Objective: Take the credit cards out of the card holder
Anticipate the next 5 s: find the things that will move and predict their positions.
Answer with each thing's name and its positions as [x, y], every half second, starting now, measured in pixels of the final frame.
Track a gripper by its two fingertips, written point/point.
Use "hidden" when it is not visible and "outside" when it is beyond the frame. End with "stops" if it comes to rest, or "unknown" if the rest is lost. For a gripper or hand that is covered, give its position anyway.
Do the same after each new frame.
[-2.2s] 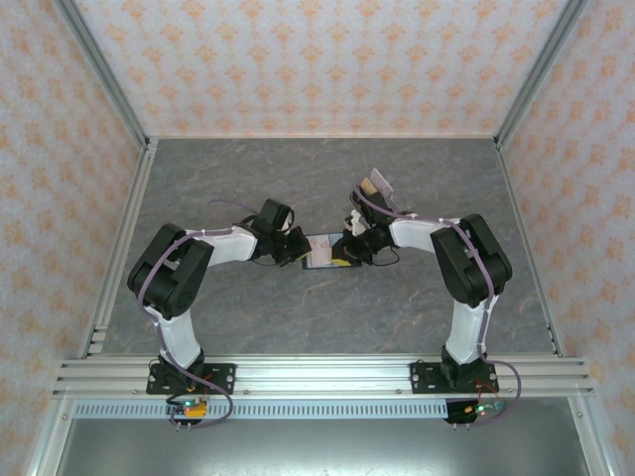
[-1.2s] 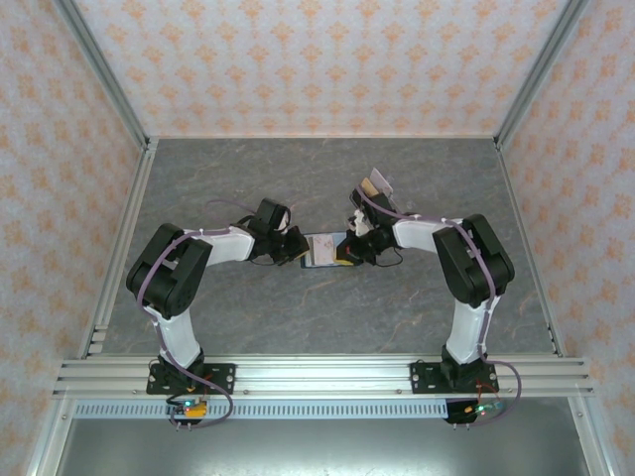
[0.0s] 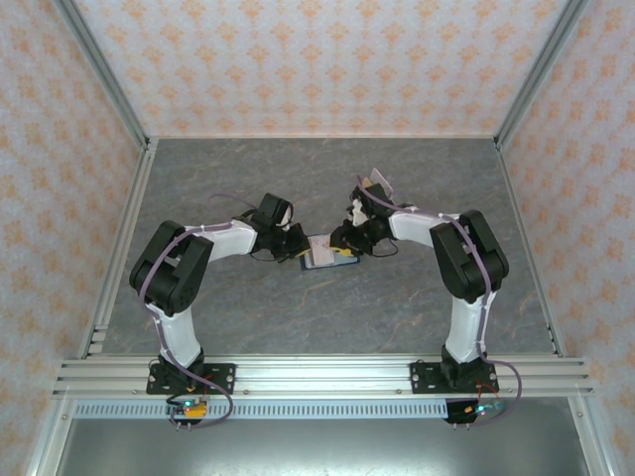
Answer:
pale pink card: [320, 250] [320, 250] [324, 248] [338, 229] [355, 194] [372, 177] [381, 182] stops
robot's left gripper: [308, 250]/[309, 249] [308, 250]/[308, 249] [308, 250]/[308, 249] [307, 249]/[308, 249] [290, 238]/[304, 230] [244, 244]/[273, 228] [241, 247]/[271, 232] [241, 247]/[271, 232] [242, 248]/[272, 232] [244, 252]/[273, 235] [249, 251]/[277, 235]
robot's right gripper: [330, 247]/[337, 250] [327, 246]/[332, 248] [333, 246]/[333, 246] [344, 234]/[344, 234] [359, 206]/[359, 206] [375, 168]/[375, 168] [380, 172]/[380, 172] [381, 177]/[381, 177] [377, 179]/[389, 173] [342, 212]/[361, 210] [326, 248]/[341, 245]

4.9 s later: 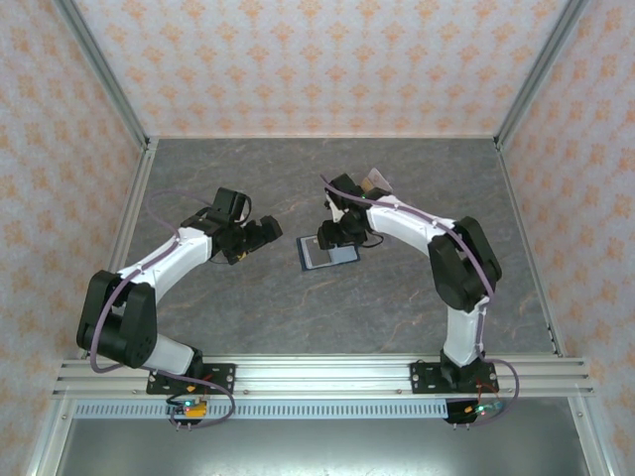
blue card holder: [328, 250] [328, 250] [328, 250] [329, 249] [332, 249] [332, 249] [333, 249] [333, 248] [332, 248] [327, 249] [307, 252]
robot's left gripper: [248, 251]/[276, 235] [257, 253]/[285, 237] [281, 256]/[305, 241] [301, 255]/[312, 247] [305, 255]/[313, 250] [307, 253]/[313, 249] [309, 253]/[315, 249] [312, 252]/[318, 248] [312, 253]/[320, 248] [316, 251]/[318, 250] [291, 248]/[292, 247]
robot's right gripper: [325, 244]/[341, 242] [328, 252]/[342, 249] [331, 252]/[344, 249] [333, 250]/[344, 248] [330, 252]/[344, 249] [331, 254]/[338, 253] [331, 254]/[337, 253] [331, 253]/[337, 253] [330, 254]/[335, 254] [328, 254]/[335, 255] [324, 248]/[342, 249]

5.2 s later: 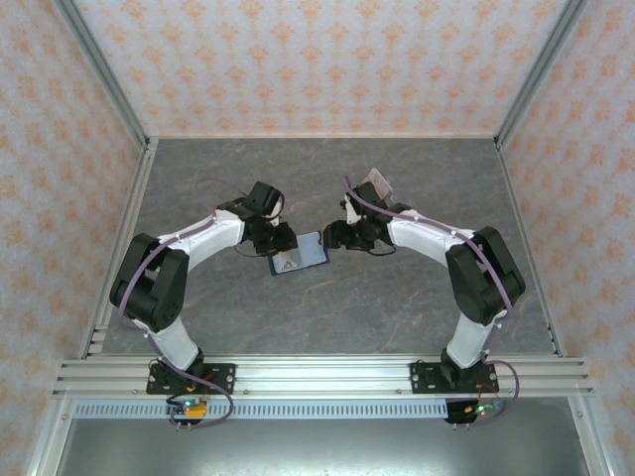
robot's left gripper: [288, 249]/[294, 247] [303, 249]/[319, 241] [275, 251]/[290, 240] [281, 249]/[291, 241] [290, 253]/[297, 248] [294, 255]/[300, 250] [295, 256]/[299, 253] [297, 254]/[299, 253] [295, 254]/[295, 253] [290, 255]/[290, 255] [290, 255]/[290, 255]
robot's right gripper: [327, 242]/[345, 243] [332, 237]/[351, 238] [322, 237]/[334, 237] [312, 253]/[321, 251] [312, 255]/[320, 254] [311, 255]/[320, 254] [313, 255]/[320, 254] [313, 255]/[320, 254] [314, 254]/[320, 254] [313, 254]/[319, 254] [307, 255]/[316, 255]

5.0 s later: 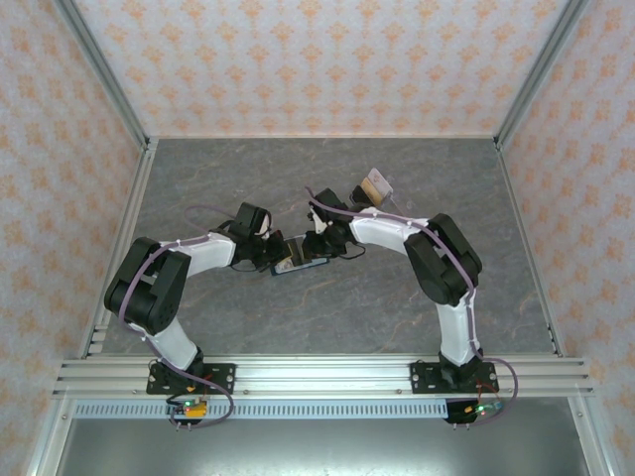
black card: [299, 251] [297, 250] [295, 250] [284, 228] [288, 214] [295, 200] [315, 203] [347, 188] [361, 196] [363, 200] [363, 200]
robot's left gripper: [290, 255]/[290, 255] [292, 256]/[296, 252] [290, 253]/[290, 253] [276, 233]/[276, 233] [291, 211]/[291, 210] [289, 207]/[289, 207] [267, 229]/[282, 214] [219, 245]/[251, 230] stops
robot's right gripper: [307, 255]/[315, 255] [306, 255]/[313, 255] [306, 255]/[314, 254] [305, 239]/[326, 242] [295, 201]/[307, 210] [302, 200]/[304, 202] [315, 206]/[315, 206] [355, 184]/[355, 184] [367, 192]/[367, 192] [365, 197]/[365, 197] [362, 199]/[370, 195]

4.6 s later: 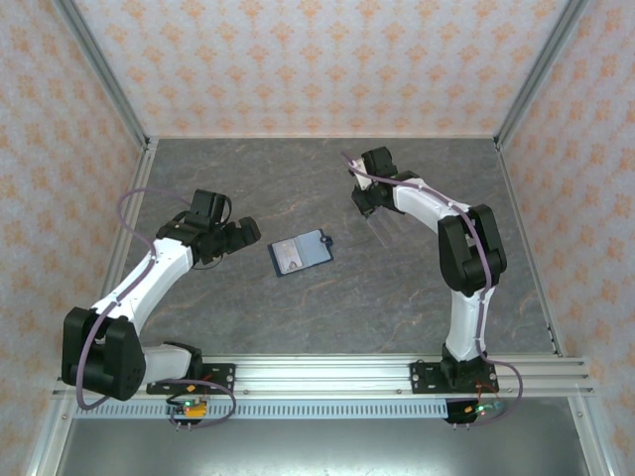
blue card holder: [301, 253] [301, 253] [301, 253] [301, 253] [301, 253] [305, 255] [310, 260] [313, 260] stops
white patterned card: [288, 256] [288, 256] [288, 256] [288, 256] [288, 256] [292, 257] [298, 262] [300, 261] stops
robot's left gripper: [221, 249]/[252, 234] [221, 249]/[253, 234] [226, 251]/[256, 235] [236, 257]/[263, 238] [239, 261]/[265, 241] [247, 263]/[274, 244] [276, 260]/[290, 252] [285, 258]/[291, 255] [291, 254]/[293, 253] stops
robot's right gripper: [365, 198]/[365, 198] [361, 199]/[371, 194] [356, 187]/[375, 185] [301, 240]/[317, 240] [289, 233]/[303, 236] [304, 240]/[318, 245] [303, 241]/[315, 244] [306, 254]/[312, 256] stops

